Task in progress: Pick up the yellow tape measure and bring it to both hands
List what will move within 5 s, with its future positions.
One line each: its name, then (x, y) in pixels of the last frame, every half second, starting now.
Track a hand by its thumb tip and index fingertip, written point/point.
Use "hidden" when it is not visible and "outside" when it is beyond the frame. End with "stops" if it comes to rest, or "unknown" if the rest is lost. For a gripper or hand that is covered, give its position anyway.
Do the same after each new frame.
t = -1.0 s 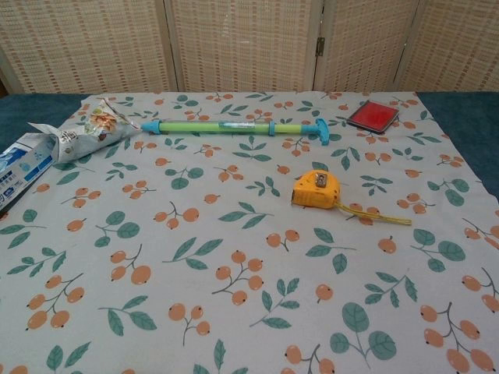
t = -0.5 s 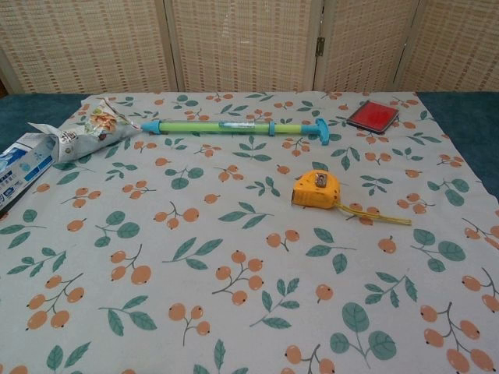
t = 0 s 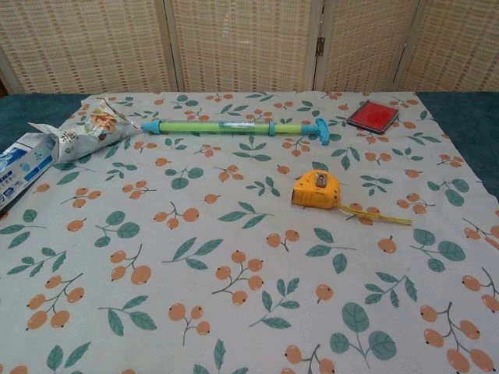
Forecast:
yellow tape measure: (317, 190) (317, 190) (317, 190) (316, 190) (315, 188) (310, 171) (287, 135) (257, 116) (238, 113) (233, 117) (232, 120)
left robot hand: outside outside outside outside outside outside (127, 95)/(140, 19) (159, 96)/(172, 14) (195, 103)/(207, 17) (210, 108)/(223, 23) (213, 104)/(220, 25)
right robot hand: outside (380, 192)/(349, 125) (336, 205)/(311, 148) (326, 207)/(306, 167) (320, 201)/(307, 171) (314, 184)/(303, 153) (290, 148)/(284, 114) (261, 131)/(256, 94) (241, 129)/(235, 90) (234, 133)/(228, 93) (234, 137)/(228, 96)

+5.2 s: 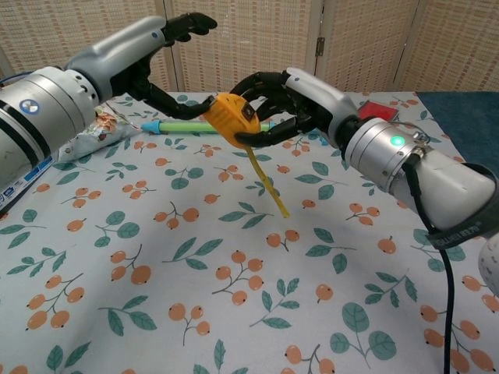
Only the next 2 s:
yellow tape measure: (232, 120) (234, 122) (238, 122) (267, 126) (331, 135)
left robot hand: (211, 100)/(216, 25) (198, 83)/(205, 49) (194, 82)/(197, 78) (173, 73)/(174, 71) (122, 55)/(122, 53)
right robot hand: (235, 137)/(228, 97) (237, 139)/(230, 98) (241, 138)/(235, 99) (272, 141)/(263, 104) (338, 149)/(323, 114)

